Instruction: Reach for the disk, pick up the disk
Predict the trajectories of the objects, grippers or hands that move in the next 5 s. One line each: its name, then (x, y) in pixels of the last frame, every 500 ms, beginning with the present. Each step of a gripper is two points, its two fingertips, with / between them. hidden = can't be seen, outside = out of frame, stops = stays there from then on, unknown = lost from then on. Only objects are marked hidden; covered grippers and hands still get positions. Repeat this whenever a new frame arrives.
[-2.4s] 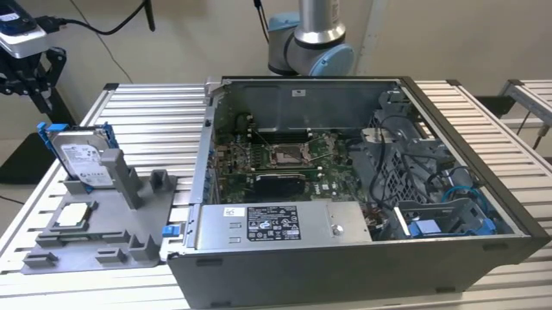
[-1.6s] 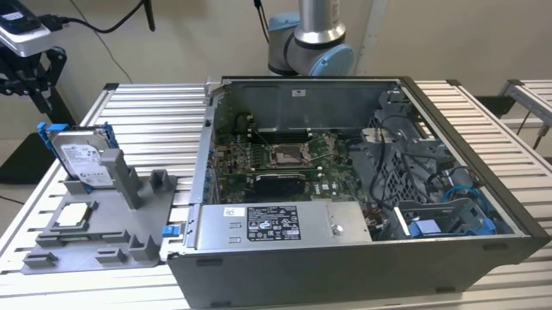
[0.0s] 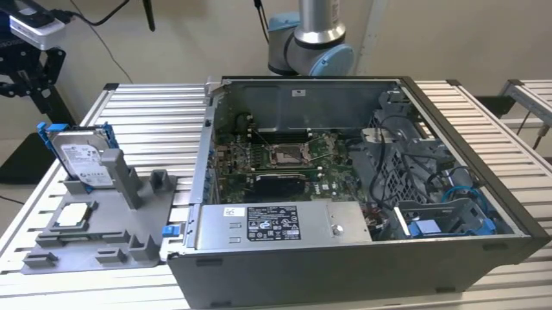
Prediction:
gripper: (45, 112)/(45, 112) (45, 112)/(45, 112) (44, 112)/(44, 112) (44, 112)/(44, 112) (44, 112)/(44, 112) (43, 112)/(43, 112) (43, 112)/(43, 112) (44, 113)/(44, 113) (44, 113)/(44, 113) (50, 104)/(34, 117) (59, 94)/(21, 123)

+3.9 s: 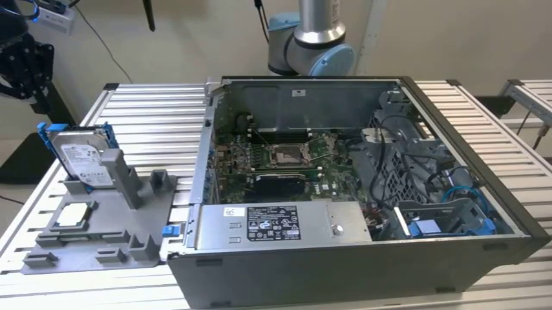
gripper: (44, 113)/(44, 113) (44, 113)/(44, 113) (58, 93)/(21, 123) (61, 97)/(24, 127) (63, 101)/(28, 132) (67, 106)/(33, 136) (70, 110)/(38, 140) (72, 114)/(42, 145) (73, 118)/(45, 149) (75, 121)/(49, 152) (77, 125)/(52, 156)

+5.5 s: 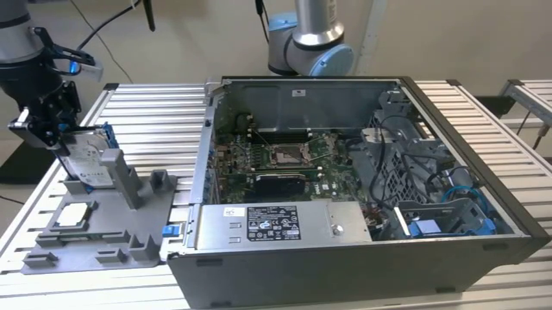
gripper: (79, 128)/(56, 159) (80, 132)/(59, 163) (82, 135)/(62, 166) (83, 136)/(63, 167) (84, 138)/(64, 169) (84, 139)/(65, 170) (78, 158)/(78, 158) stops

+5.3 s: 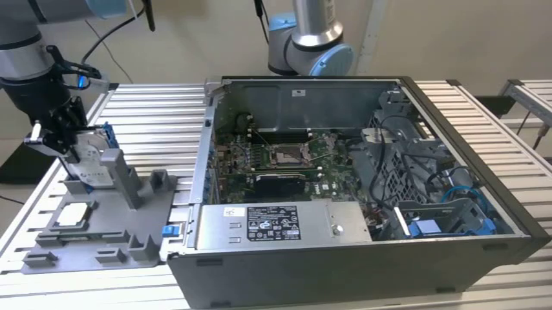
gripper: (78, 158)/(78, 158) (79, 156)/(79, 156) (78, 156)/(78, 156) (78, 157)/(78, 157) (78, 156)/(78, 156) (78, 155)/(78, 155) (78, 155)/(78, 155) (77, 154)/(77, 154) (76, 153)/(76, 153) (75, 151)/(75, 151) (73, 148)/(73, 148)

